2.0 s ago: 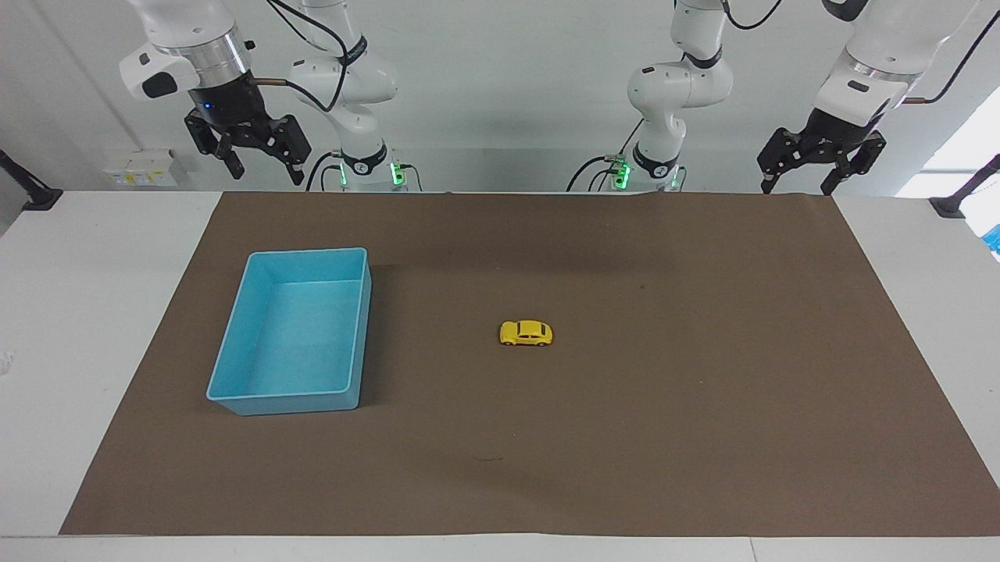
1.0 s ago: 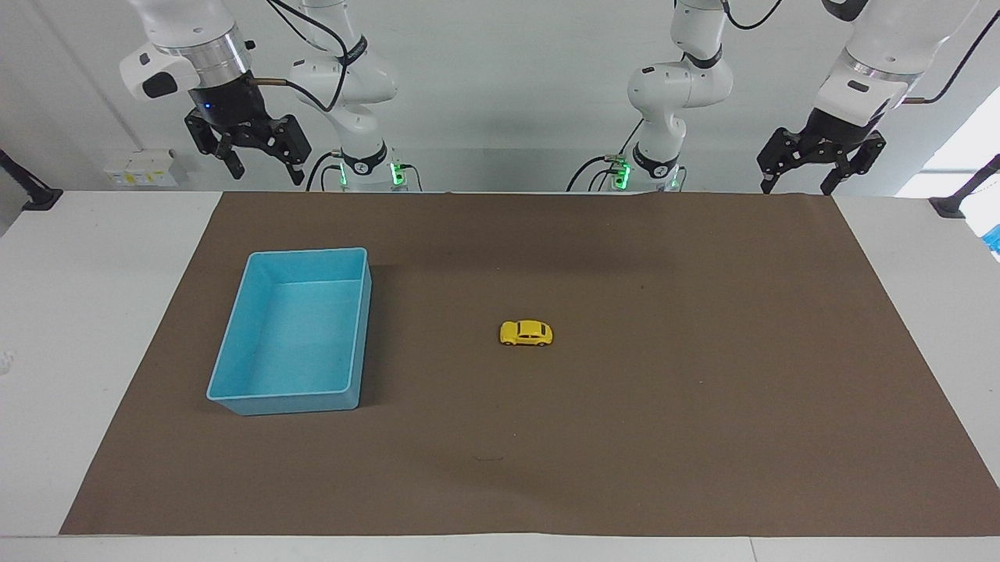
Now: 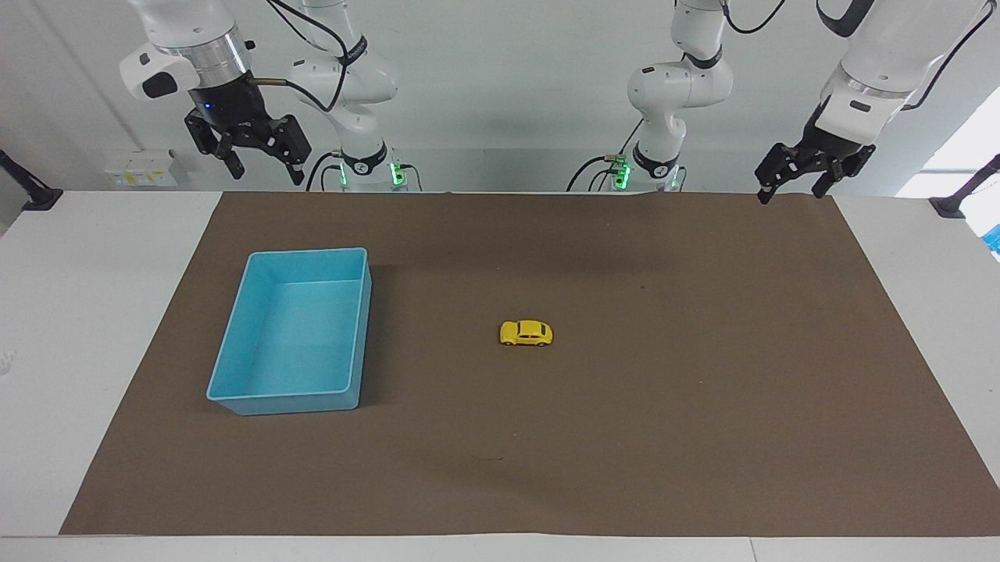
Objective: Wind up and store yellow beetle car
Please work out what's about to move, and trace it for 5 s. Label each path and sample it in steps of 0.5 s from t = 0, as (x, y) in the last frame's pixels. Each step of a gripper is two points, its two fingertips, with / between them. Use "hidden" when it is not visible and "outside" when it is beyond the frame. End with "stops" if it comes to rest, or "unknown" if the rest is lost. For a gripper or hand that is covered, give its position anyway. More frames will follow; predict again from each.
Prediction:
robot's left gripper: (766, 200)/(816, 194) (753, 213)/(794, 196) (719, 232)/(744, 203) (688, 261)/(692, 224) (613, 289)/(612, 251) (564, 317)/(560, 279) (525, 342)/(520, 303) (525, 347)/(519, 309) (527, 348)/(521, 310) (525, 342)/(522, 324) (538, 343)/(536, 324)

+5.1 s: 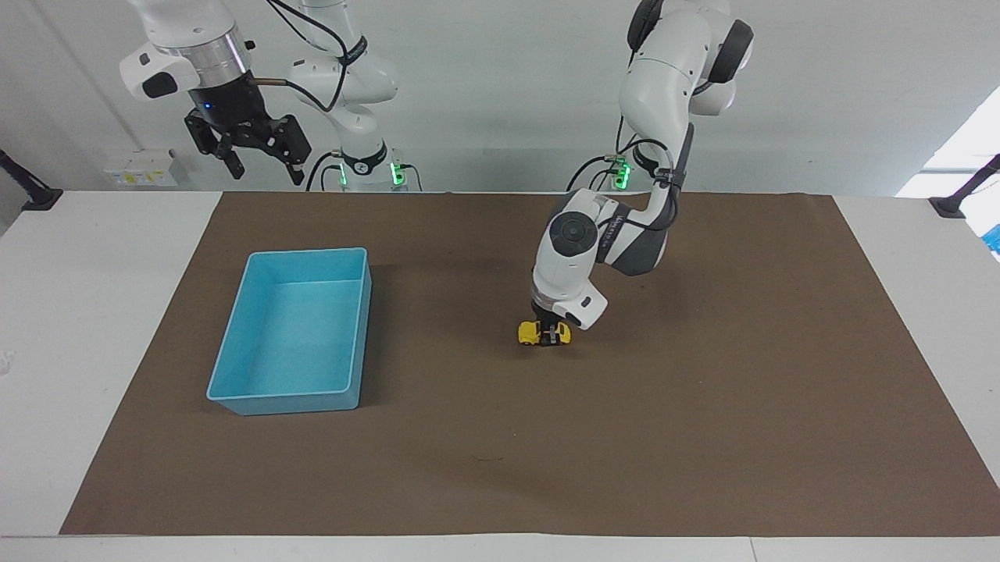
yellow beetle toy car: (544, 333) (572, 336) (574, 336) (510, 335) (400, 334) stops
robot's left gripper: (543, 343)/(541, 325) (573, 347)/(570, 328) (579, 352)/(575, 329) (583, 347)/(577, 308) (585, 348)/(578, 309) (593, 354)/(585, 314) (593, 346)/(597, 307) (615, 332)/(634, 299) (647, 312)/(681, 288) (691, 304)/(733, 289) (733, 293)/(782, 289)
robot's right gripper: (242, 174)/(297, 180) (242, 174)/(297, 180) (242, 174)/(297, 180) (242, 174)/(297, 180) (242, 174)/(297, 180) (242, 174)/(297, 180) (241, 180)/(301, 175) (252, 188)/(310, 166) (290, 188)/(333, 155) (312, 190)/(338, 153) (330, 208)/(347, 169)

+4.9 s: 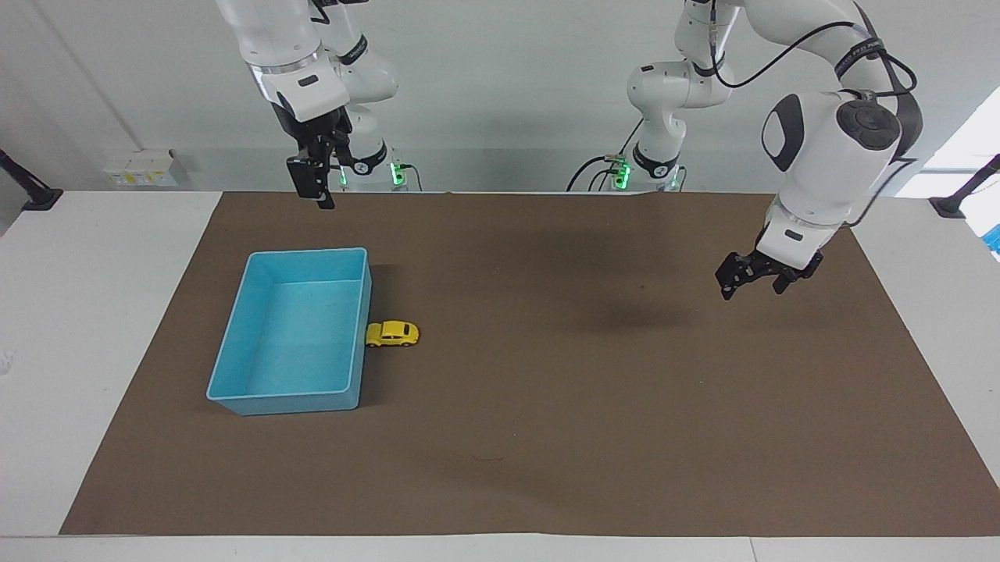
robot's left gripper: (729, 296)/(777, 290) (745, 264)/(798, 265) (757, 219)/(814, 221) (759, 184)/(816, 186) (762, 180)/(819, 182) (768, 181)/(825, 182) (778, 181)/(834, 181) stops
robot's right gripper: (328, 206)/(346, 166) (347, 238)/(359, 197) (361, 259)/(367, 218) (369, 279)/(374, 238) (376, 295)/(380, 255) (379, 303)/(383, 264) (387, 315)/(390, 277) (391, 331)/(394, 294) (391, 341)/(394, 304) (392, 345)/(396, 310) (397, 341)/(399, 320)

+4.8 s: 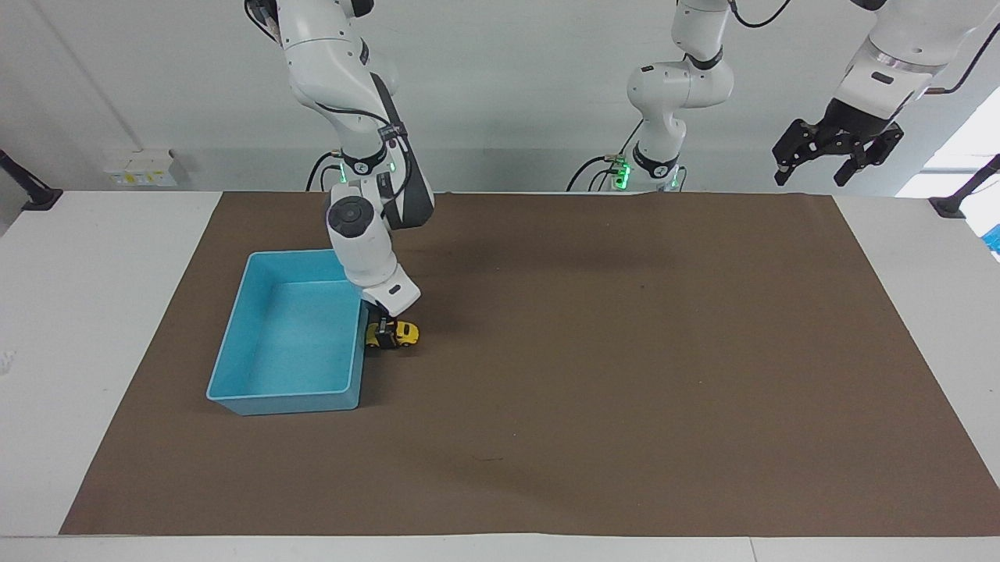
yellow beetle toy car: (392, 333) (397, 331) (403, 326) (409, 321) (397, 307) (369, 305) (330, 305) (311, 305) (300, 309) (298, 316) (304, 326)
robot's right gripper: (394, 346)/(397, 313) (401, 341)/(402, 322) (417, 339)/(418, 319) (413, 331)/(414, 311) (403, 317)/(404, 296) (374, 318)/(376, 297) (330, 316)/(333, 294) (315, 315)/(317, 295) (305, 319)/(308, 299) (302, 325)/(305, 306) (308, 336)/(311, 317)

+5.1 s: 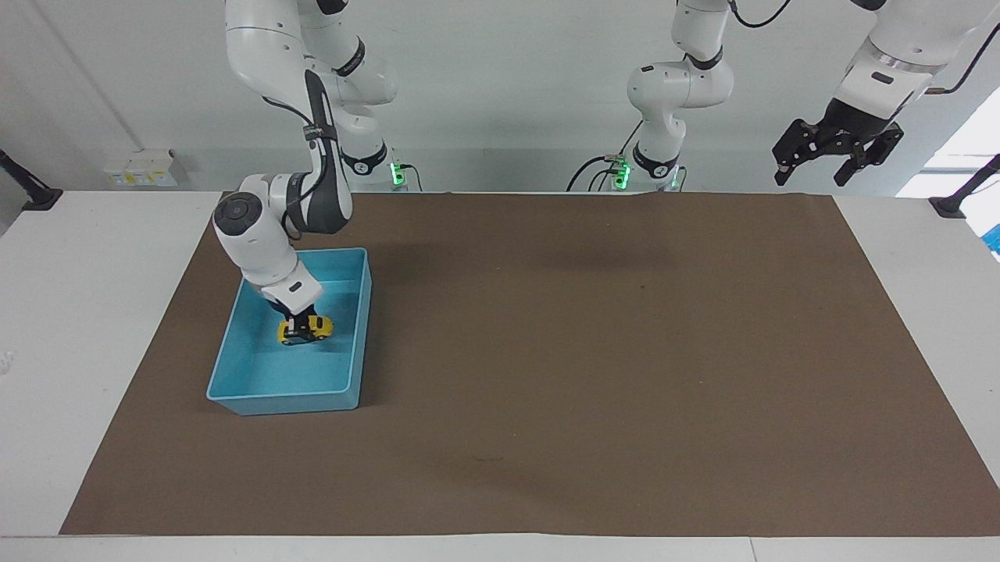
robot's right gripper: (309, 339)/(312, 319) (311, 340)/(313, 321) (308, 346)/(313, 310) (307, 347)/(312, 310) (295, 336)/(300, 297) (288, 334)/(294, 295) (284, 337)/(291, 298) (266, 321)/(276, 281) (250, 286)/(263, 247) (234, 261)/(264, 223) (221, 239)/(270, 207)

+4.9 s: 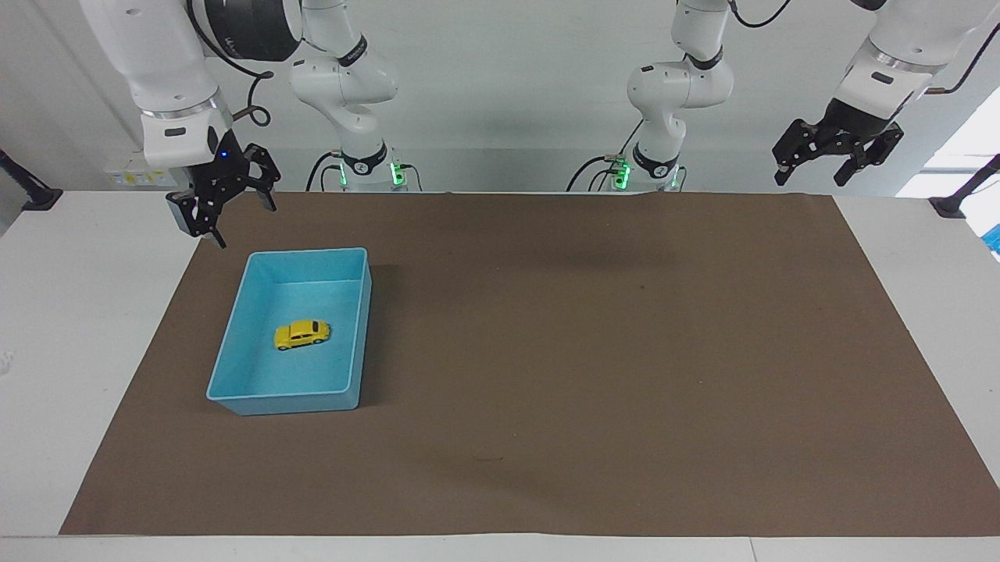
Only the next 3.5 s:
robot's right gripper: (222, 242)/(269, 209) (232, 214)/(292, 197) (245, 202)/(302, 202) (237, 195)/(294, 199) (234, 194)/(290, 198) stops

